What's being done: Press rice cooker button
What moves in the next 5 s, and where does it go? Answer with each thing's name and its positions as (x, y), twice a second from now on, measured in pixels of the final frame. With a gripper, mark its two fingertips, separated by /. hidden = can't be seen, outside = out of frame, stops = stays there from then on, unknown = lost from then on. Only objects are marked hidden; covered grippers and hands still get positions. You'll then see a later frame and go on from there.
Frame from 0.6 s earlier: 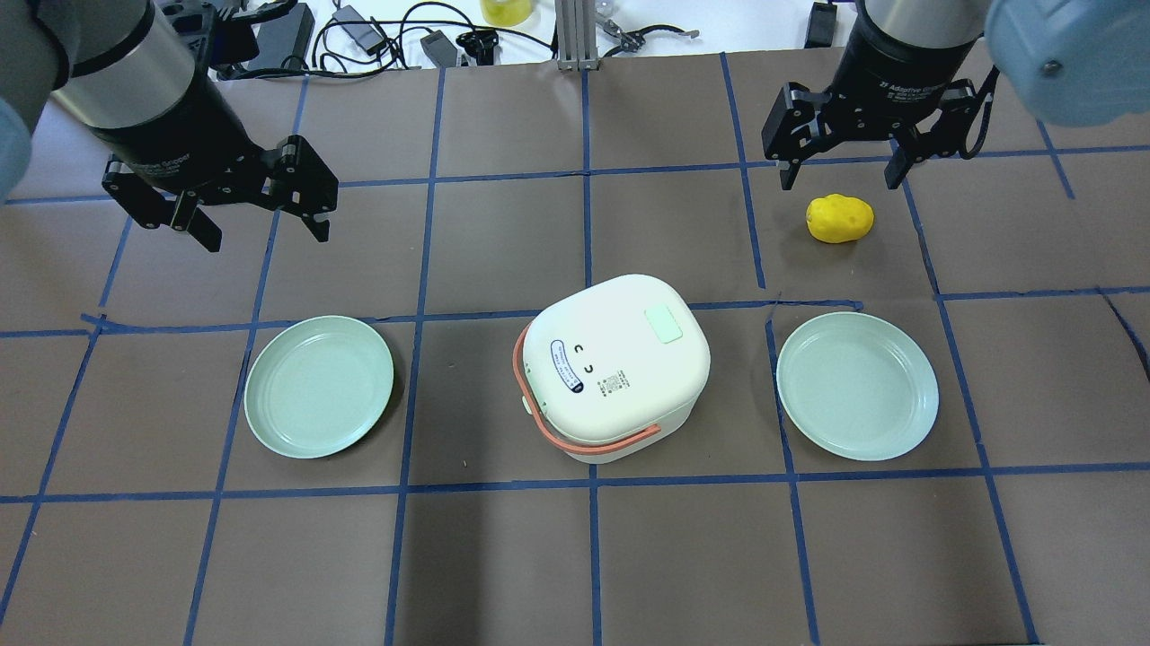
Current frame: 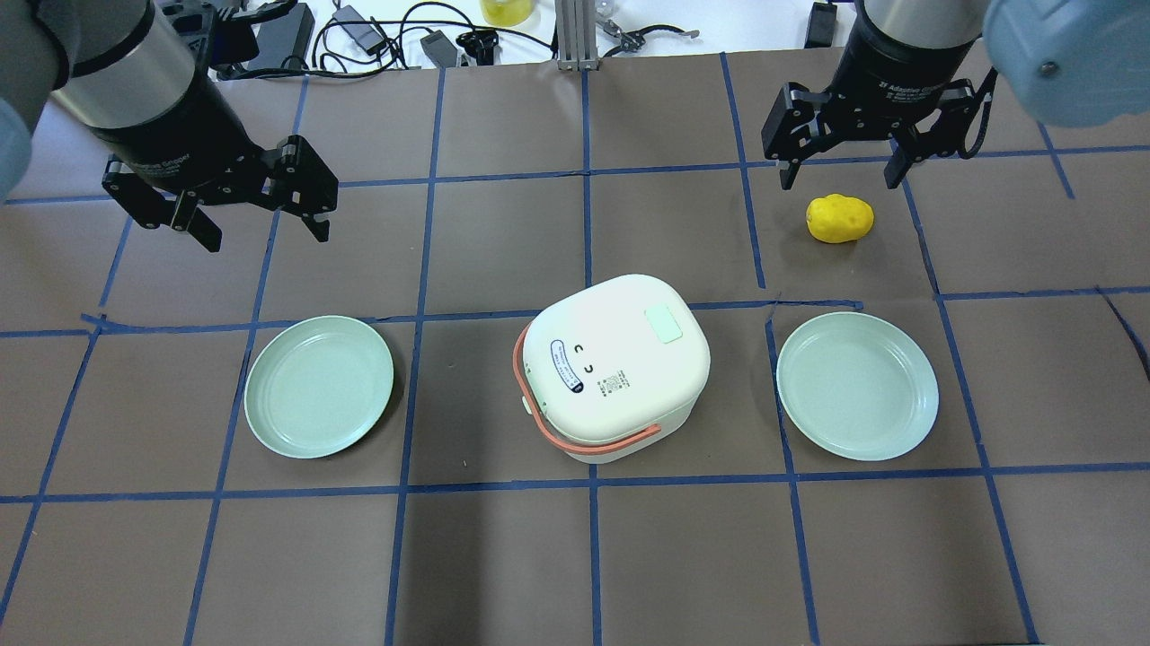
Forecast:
robot's right gripper: (790, 180)/(887, 180) (789, 180)/(887, 179) (789, 181)/(886, 180) (788, 181)/(885, 180) (787, 180)/(884, 179) (776, 177)/(870, 179) (781, 184)/(852, 186) (784, 197)/(817, 197) (739, 228)/(740, 228) (694, 284)/(695, 284) (677, 306)/(678, 306)

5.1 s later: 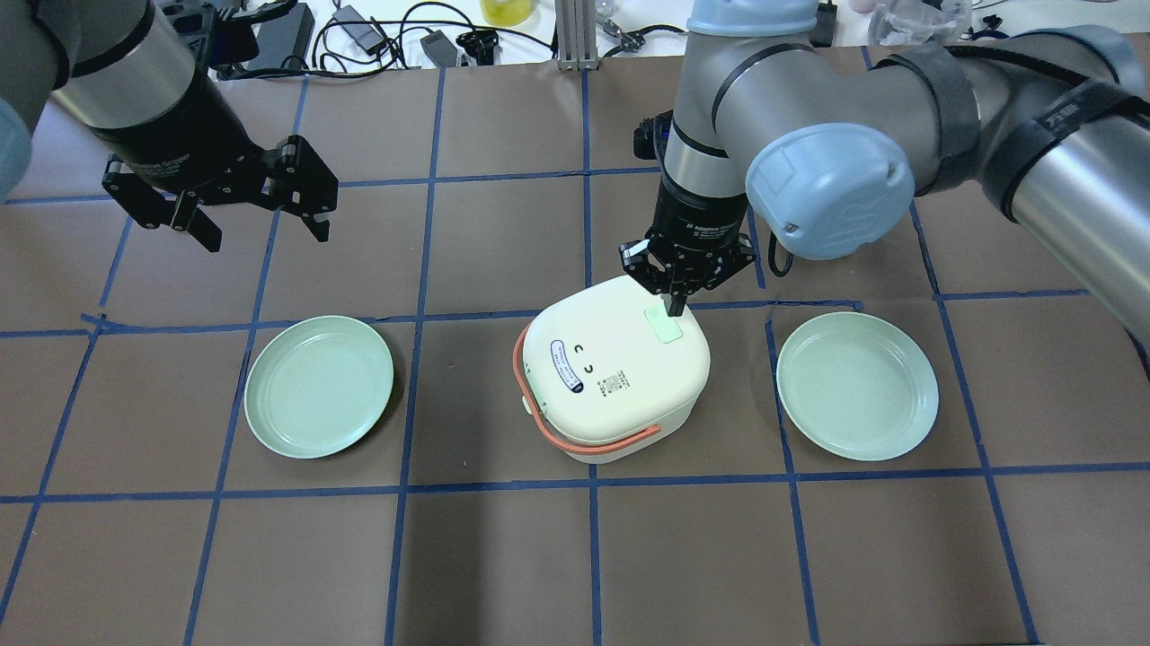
robot's right gripper: (675, 309)/(675, 308) (673, 319)/(674, 319) (667, 322)/(667, 322) (666, 324)/(667, 324) (666, 325)/(666, 325) (665, 321)/(666, 321) (662, 273)/(664, 274) (659, 172)/(722, 182) (729, 136)/(824, 140) (796, 123)/(894, 118) (809, 139)/(907, 131)

